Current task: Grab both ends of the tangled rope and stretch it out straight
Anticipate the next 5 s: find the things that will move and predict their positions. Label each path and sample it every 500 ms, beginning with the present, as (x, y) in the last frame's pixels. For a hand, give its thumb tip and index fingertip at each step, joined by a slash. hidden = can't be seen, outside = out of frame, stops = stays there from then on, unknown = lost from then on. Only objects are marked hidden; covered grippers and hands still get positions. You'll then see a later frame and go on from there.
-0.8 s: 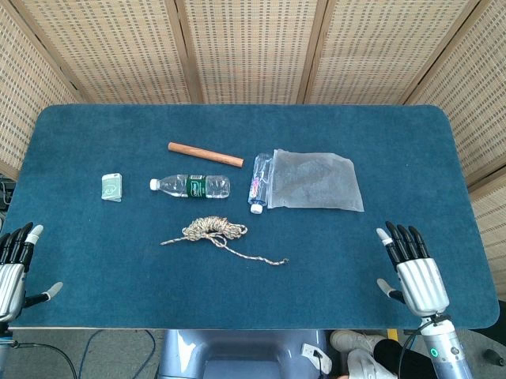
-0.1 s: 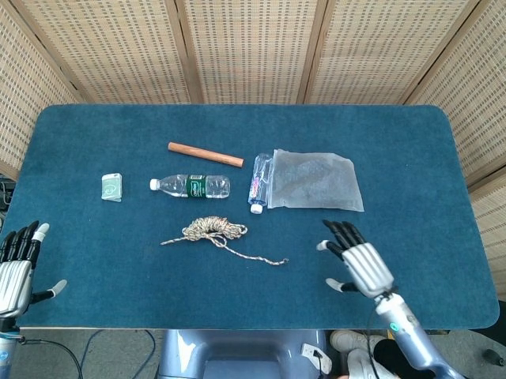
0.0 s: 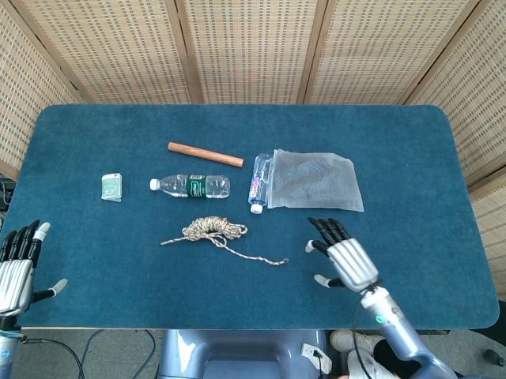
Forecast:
left robot hand: (66, 280)/(48, 224) (69, 280)/(53, 223) (71, 279)/(56, 223) (72, 279)/(57, 222) (74, 278)/(59, 222) (113, 263)/(111, 229) (143, 252)/(145, 233) (159, 248)/(161, 235) (165, 246)/(166, 237) stops
right robot hand: (315, 276)/(307, 250) (282, 270)/(276, 253) (269, 267)/(264, 255) (267, 263)/(264, 256) stops

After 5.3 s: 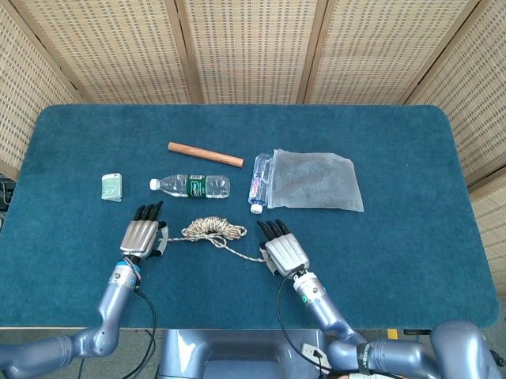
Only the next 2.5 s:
coiled beige speckled rope: (216, 232) (213, 230) (214, 215) (212, 219) (214, 226) (215, 234)
left robot hand: (164, 241)/(166, 237) (131, 220)/(133, 215) (97, 210)/(98, 206) (89, 215)/(89, 202) (84, 230)/(78, 182) (56, 242)/(38, 186)
right robot hand: (266, 261)/(264, 256) (287, 244)/(285, 239) (328, 230)/(327, 225) (342, 232)/(339, 219) (346, 247)/(338, 199) (368, 257)/(365, 206)

